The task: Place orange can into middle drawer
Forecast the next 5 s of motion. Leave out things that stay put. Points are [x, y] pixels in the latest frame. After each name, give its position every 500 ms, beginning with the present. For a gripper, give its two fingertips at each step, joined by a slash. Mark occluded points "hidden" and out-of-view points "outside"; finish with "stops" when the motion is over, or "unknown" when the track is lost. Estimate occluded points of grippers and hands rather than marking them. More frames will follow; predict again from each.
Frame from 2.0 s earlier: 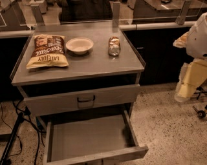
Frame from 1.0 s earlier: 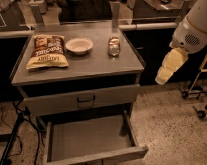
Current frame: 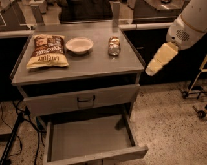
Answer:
robot gripper: [148, 73]/[171, 45] [140, 64]/[168, 44] [137, 59]/[167, 43] [129, 51]/[161, 39] [126, 46]/[158, 38] [123, 44]/[156, 38] [118, 41]/[150, 37] [112, 36]/[144, 34] [108, 35]/[139, 32] [105, 35]/[136, 32] [102, 36]/[132, 31]

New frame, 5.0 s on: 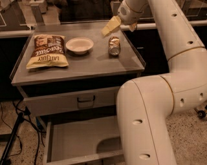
orange can: [114, 46] [114, 46] [114, 46] [114, 46] [114, 46] [114, 46] [114, 46] [114, 46] [114, 46] [112, 46] [110, 46]
robot gripper: [102, 36]/[132, 31] [99, 41]/[130, 37] [99, 44]/[130, 40] [97, 45]/[129, 42] [96, 46]/[128, 42] [94, 46]/[126, 41] [93, 46]/[125, 41] [93, 48]/[125, 43] [91, 51]/[123, 45] [92, 52]/[120, 46] [95, 53]/[118, 47]

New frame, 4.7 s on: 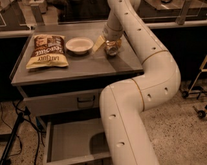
orange can: [111, 46] [109, 46] [108, 46] [106, 46] [109, 43] [112, 39] [114, 37] [117, 35] [118, 33] [119, 32] [119, 39]
robot gripper: [93, 53]/[119, 47] [96, 53]/[118, 47] [99, 53]/[116, 47] [101, 53]/[114, 47] [104, 49]/[118, 44] [108, 46]/[121, 40] [110, 44]/[124, 38] [112, 42]/[126, 36] [114, 41]/[127, 35] [115, 40]/[128, 34] [115, 48]/[129, 41]

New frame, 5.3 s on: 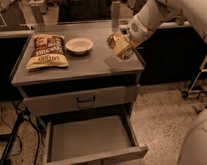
orange can: [120, 46] [119, 50] [117, 52] [116, 59] [114, 64] [113, 73] [108, 86] [106, 92] [104, 104] [102, 116] [101, 118]
robot gripper: [116, 55]/[130, 48] [115, 59]/[129, 51] [113, 62]/[127, 53] [112, 69]/[126, 60] [110, 74]/[125, 65] [109, 83]/[123, 74] [103, 97]/[117, 87] [101, 102]/[115, 93] [99, 115]/[112, 106] [97, 126]/[110, 117] [95, 128]/[109, 120]

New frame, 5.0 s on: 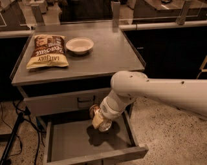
orange can: [101, 118] [101, 122] [101, 126] [102, 131] [102, 136] [102, 136] [101, 137] [103, 136] stops
robot gripper: [95, 128]/[109, 120] [95, 132]/[108, 124] [95, 135]/[109, 128] [96, 139]/[109, 132] [96, 143]/[110, 137] [96, 143]/[109, 138] [95, 143]/[109, 139] [97, 142]/[110, 139] stops

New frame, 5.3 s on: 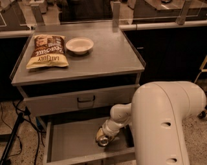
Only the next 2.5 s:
orange can: [103, 136] [102, 137] [103, 138] [102, 138] [101, 140] [99, 141]
robot gripper: [97, 141]/[110, 140] [96, 142]/[110, 141] [97, 142]/[110, 141] [96, 142]/[110, 141] [93, 141]/[112, 142] [90, 139]/[114, 142]

